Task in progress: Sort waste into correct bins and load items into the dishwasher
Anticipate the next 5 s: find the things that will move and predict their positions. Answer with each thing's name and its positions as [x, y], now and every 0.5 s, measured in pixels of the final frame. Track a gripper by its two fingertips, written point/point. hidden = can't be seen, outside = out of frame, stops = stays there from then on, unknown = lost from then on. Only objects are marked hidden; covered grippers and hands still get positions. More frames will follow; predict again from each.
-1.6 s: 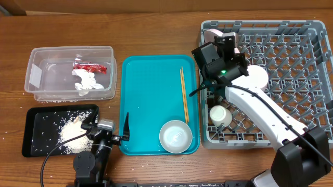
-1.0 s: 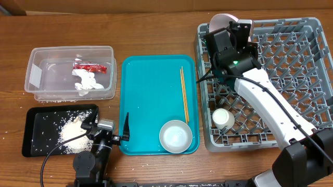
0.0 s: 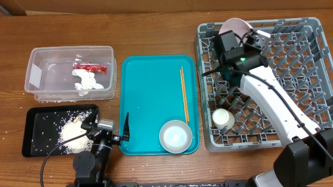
pink plate: [237, 37] [237, 41] [232, 47] [230, 49] stops
light grey bowl: [176, 137] [176, 137] [176, 137] [176, 137] [176, 137] [176, 137] hidden hidden hidden [314, 70] [312, 70]
robot's right gripper: [257, 60]/[257, 60] [241, 64]/[249, 67] [235, 64]/[243, 66] [200, 71]/[211, 71] [176, 121]/[185, 114] [179, 126]/[185, 119] [177, 98]/[177, 98] [282, 52]/[282, 53] outside [323, 73]/[323, 73] [318, 75]/[318, 75]

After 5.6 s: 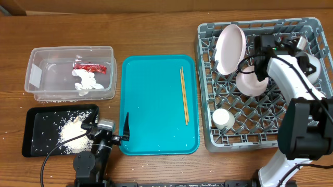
pink plate: [230, 49] [230, 49] [230, 49] [228, 43] stops
light grey bowl: [306, 69] [303, 70] [296, 74] [283, 78] stops
robot's right gripper: [317, 73]/[318, 73] [319, 74]/[319, 74] [300, 77]/[304, 76] [264, 73]/[274, 72] [275, 72]/[278, 73] [282, 79]/[282, 79] [274, 79]/[276, 81] [286, 69]/[287, 69] [293, 78]/[293, 78] [295, 81]/[296, 81] [285, 75]/[287, 76]

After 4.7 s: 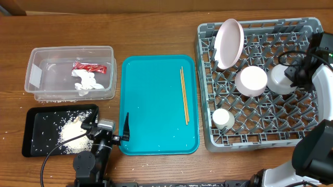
wooden chopstick: [184, 97] [184, 97] [184, 97] [184, 97] [182, 98] [181, 99] [179, 100] [178, 101] [176, 103] [198, 75] [208, 79]
robot's right gripper: [296, 79]/[297, 79] [263, 77]/[269, 81] [183, 98]/[193, 96] [183, 100]/[186, 99] [184, 106]/[186, 105] [183, 109]/[190, 106] [180, 110]/[185, 108] [179, 111]/[184, 109] [182, 114]/[182, 114] [209, 64]/[210, 64] [202, 83]/[212, 80]

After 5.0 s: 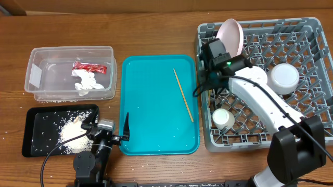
wooden chopstick: [208, 79] [207, 87] stops
wooden chopstick: [183, 95] [183, 95] [183, 95] [182, 97] [191, 76] [206, 49] [206, 76] stops
robot's right gripper: [202, 83]/[212, 80] [167, 98]/[177, 94] [177, 110]/[184, 106] [183, 106]/[190, 104] [179, 88]/[179, 88] [211, 73]/[214, 73] [206, 67]/[236, 62] [242, 100]/[278, 93] [254, 96]/[286, 96] [239, 107]/[266, 103] [235, 108]/[262, 103]

